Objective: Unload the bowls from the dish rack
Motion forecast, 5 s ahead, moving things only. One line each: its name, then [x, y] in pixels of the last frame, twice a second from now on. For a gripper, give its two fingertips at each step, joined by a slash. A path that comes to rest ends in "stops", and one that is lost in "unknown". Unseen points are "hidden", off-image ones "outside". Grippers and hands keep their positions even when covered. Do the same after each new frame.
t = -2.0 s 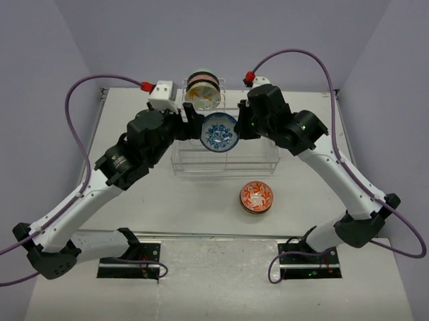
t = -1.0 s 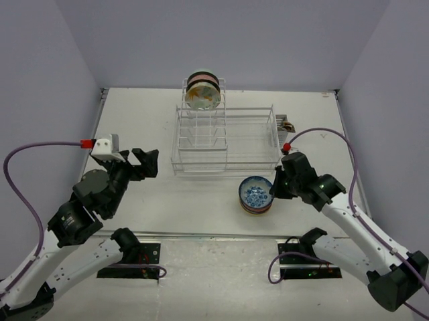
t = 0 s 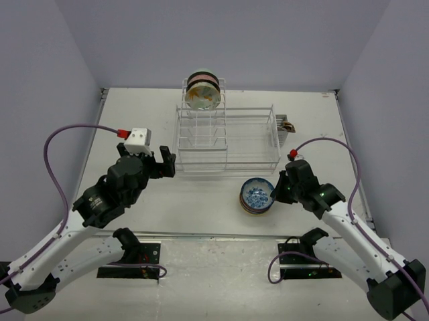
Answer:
cream bowl with orange flowers: [202, 96] [202, 96] [202, 96] [202, 96] [202, 96] hidden [204, 95] [205, 91] [207, 90] [205, 104] [208, 191]
robot's left gripper: [147, 152]/[174, 154] [147, 152]/[173, 154] [148, 151]/[175, 154] [155, 144]/[181, 147] [174, 91]/[203, 104] [197, 80]/[214, 101] [200, 80]/[202, 83] [195, 84]/[195, 84] [192, 83]/[192, 83] [187, 90]/[187, 90] [201, 184]/[201, 184]
robot's right gripper: [272, 194]/[273, 194] [269, 192]/[272, 193] [272, 191]/[275, 192] [272, 193]/[274, 193] [281, 177]/[285, 178] [289, 181]/[295, 182] [290, 181]/[296, 181] [289, 182]/[295, 182] [287, 180]/[294, 180] [278, 173]/[285, 173] [280, 172]/[287, 172]

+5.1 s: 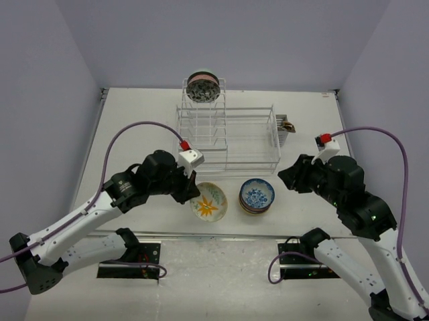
cream bowl with orange flowers: [208, 202] [206, 211] [207, 216] stops
black leaf-patterned bowl: [203, 88] [203, 87] [204, 86] [204, 86] hidden hidden [204, 86] [206, 84] [208, 84] [211, 85] [208, 110]
robot's left gripper: [199, 192]/[199, 193] [193, 212]/[193, 212] [193, 208]/[200, 212] [188, 164]/[209, 177] [180, 86]/[207, 98] [194, 71]/[212, 86] [200, 73]/[208, 79] [195, 75]/[195, 75] [195, 77]/[195, 77] [197, 74]/[197, 74] [194, 102]/[194, 102]
robot's right gripper: [280, 172]/[287, 172] [279, 178]/[287, 177] [279, 181]/[289, 181] stops

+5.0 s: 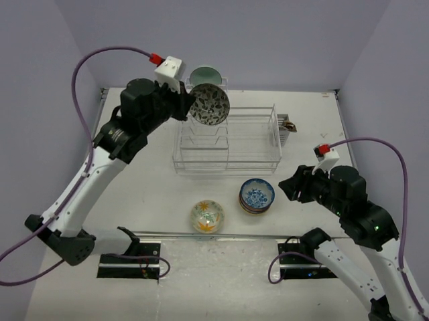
black leaf-patterned bowl: [208, 104] [203, 174] [200, 202] [202, 210] [205, 211] [207, 211] stops
robot's left gripper: [195, 97]/[195, 97] [192, 169]/[192, 169] [191, 193]/[191, 193] [192, 203]/[192, 203] [197, 202]/[197, 202] [199, 202]/[199, 202] [200, 202]/[200, 203] [200, 203]/[200, 204] [198, 203]/[201, 206] [192, 187]/[203, 196] [172, 105]/[201, 116]
robot's right gripper: [280, 183]/[290, 181] [280, 182]/[291, 181] [279, 183]/[290, 181] [277, 185]/[288, 183] [277, 185]/[288, 183] [276, 186]/[288, 183] [273, 186]/[291, 183] stops

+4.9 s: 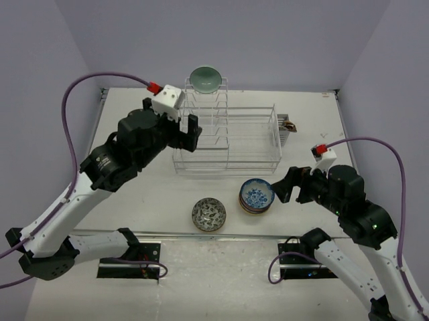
pale green bowl: [205, 80] hidden [205, 80] [206, 80] [206, 80] [205, 79] [203, 69] [208, 86] [201, 169] [200, 202] [205, 208]
robot's left gripper: [174, 118]/[202, 129] [184, 72]/[207, 88] [184, 62]/[202, 80] [191, 67]/[200, 76] [197, 70]/[198, 71] [194, 71]/[194, 72] [189, 61]/[189, 61] [192, 65]/[193, 65] [196, 175]/[196, 175] [189, 200]/[189, 200] [198, 200]/[199, 200]
robot's right gripper: [272, 185]/[294, 181] [274, 187]/[296, 182] [275, 190]/[295, 183] [277, 192]/[298, 185] [277, 193]/[298, 185] [277, 193]/[298, 185] [277, 192]/[298, 185] [274, 187]/[294, 180] [271, 187]/[291, 179] [269, 189]/[288, 181] [269, 190]/[288, 181]

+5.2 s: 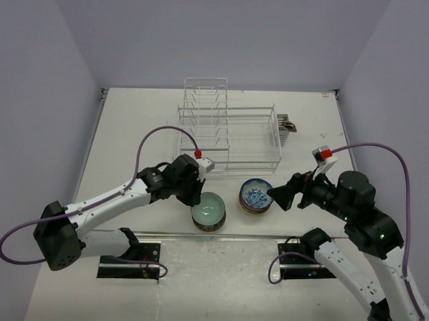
robot's left gripper: [199, 201]/[199, 202] [197, 204]/[198, 204] [199, 202]/[202, 204] [200, 199]/[202, 201] [198, 202]/[199, 203] [198, 204]/[198, 204] [191, 196]/[200, 202] [150, 172]/[176, 173] [115, 173]/[142, 167] [110, 172]/[136, 163] [114, 168]/[140, 161]
robot's right gripper: [269, 190]/[287, 182] [268, 191]/[287, 183] [268, 191]/[286, 183] [268, 192]/[286, 183] [268, 192]/[286, 183] [267, 191]/[286, 183] [266, 191]/[285, 183] [283, 172]/[307, 169] [309, 168]/[337, 171] stops

